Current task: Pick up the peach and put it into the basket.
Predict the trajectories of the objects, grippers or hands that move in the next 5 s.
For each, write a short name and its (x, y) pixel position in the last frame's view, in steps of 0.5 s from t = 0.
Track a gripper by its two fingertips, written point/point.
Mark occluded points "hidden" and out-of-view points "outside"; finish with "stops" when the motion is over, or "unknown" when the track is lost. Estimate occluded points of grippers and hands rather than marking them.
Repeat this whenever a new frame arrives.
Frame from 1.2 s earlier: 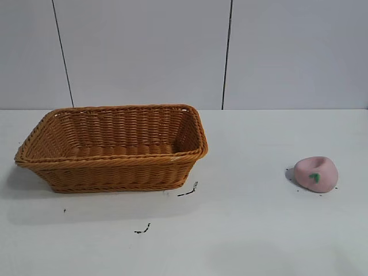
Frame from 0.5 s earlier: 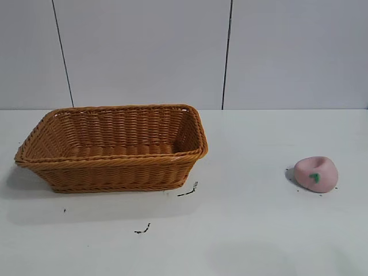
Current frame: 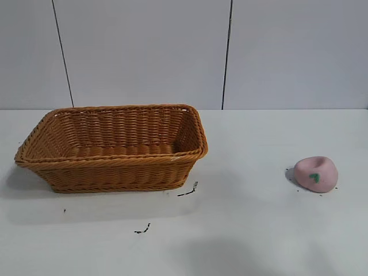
pink peach with green leaf: (316, 174) (316, 174) (316, 174) (316, 174) (317, 172) (306, 159) (243, 112) (180, 65) (137, 103) (136, 143) (139, 148)
black robot gripper: outside outside outside (295, 159)/(347, 160) (302, 169)/(334, 167) (301, 162)/(308, 157) (238, 115)/(245, 110) (175, 69)/(181, 62) (133, 106)/(139, 100) (116, 139)/(148, 127) (164, 107)/(212, 97)

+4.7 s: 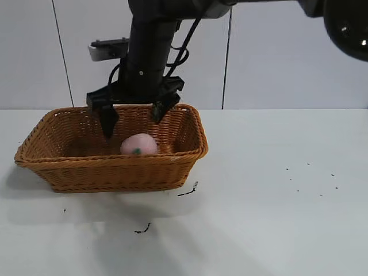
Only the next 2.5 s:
black robot gripper: (108, 139)/(156, 123) (195, 89)/(244, 82) (269, 50)/(319, 50) (289, 45)/(339, 47) outside outside

